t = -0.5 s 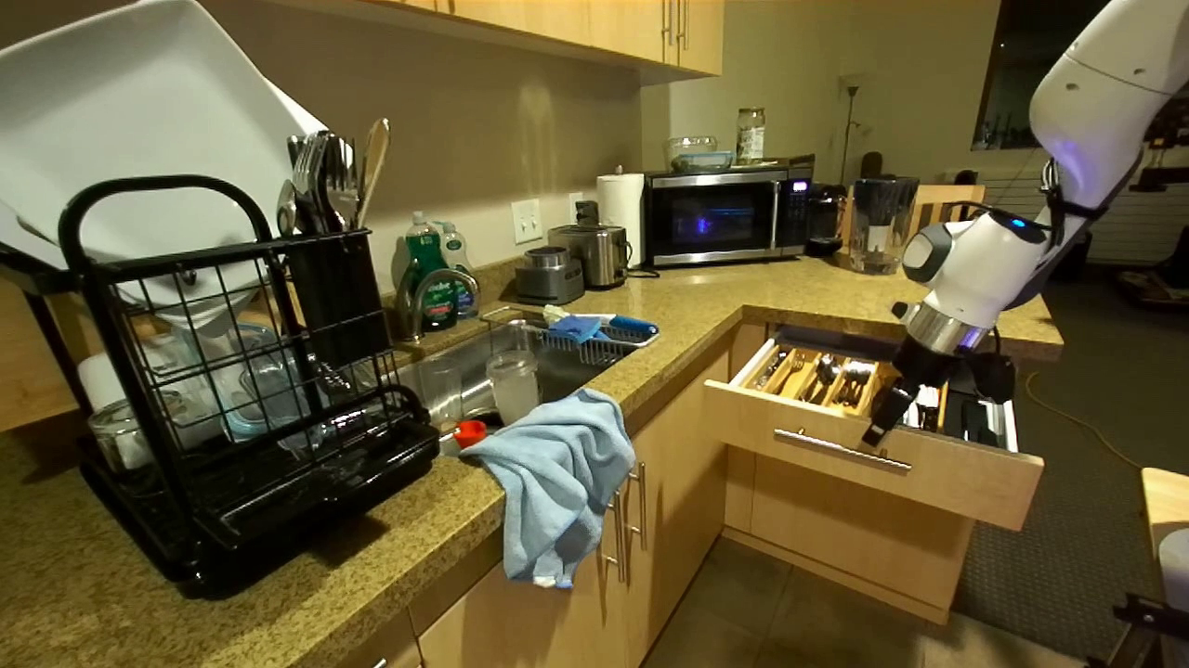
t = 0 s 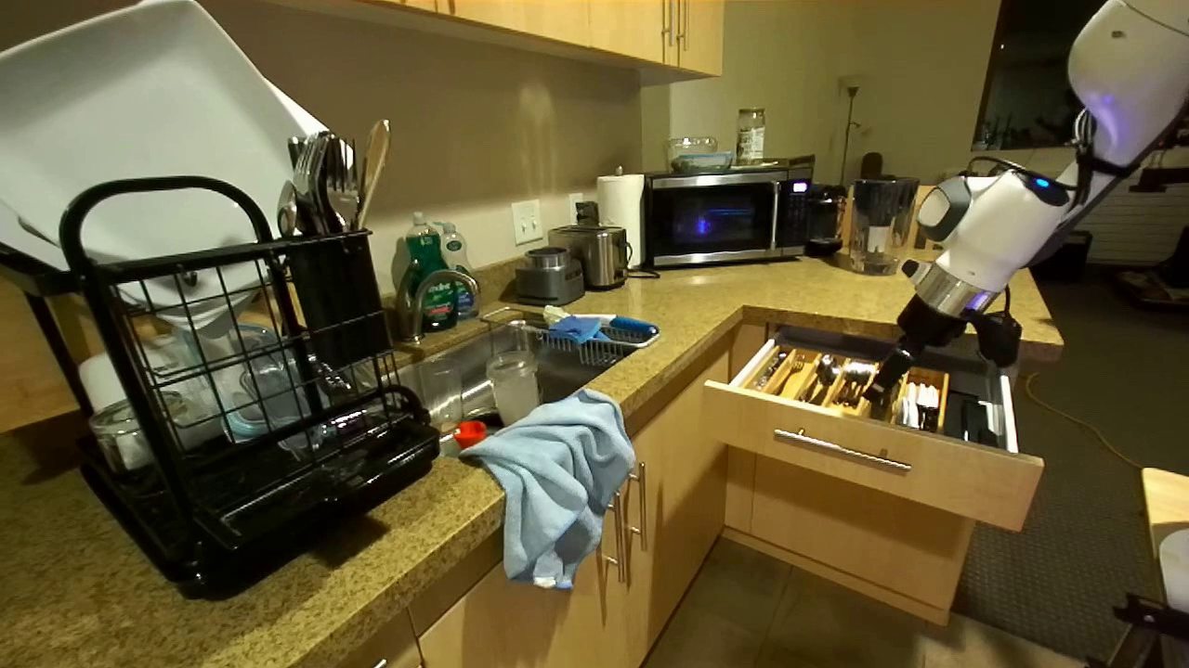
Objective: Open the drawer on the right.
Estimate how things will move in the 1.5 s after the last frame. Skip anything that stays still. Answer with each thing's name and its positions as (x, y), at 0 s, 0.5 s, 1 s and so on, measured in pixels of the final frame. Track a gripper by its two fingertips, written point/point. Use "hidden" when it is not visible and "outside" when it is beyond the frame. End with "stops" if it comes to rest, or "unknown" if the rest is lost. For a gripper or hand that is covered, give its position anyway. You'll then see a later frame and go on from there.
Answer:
gripper: (883, 377)/(869, 397) (852, 368)/(840, 386) (826, 351)/(814, 368) (828, 356)/(816, 373)

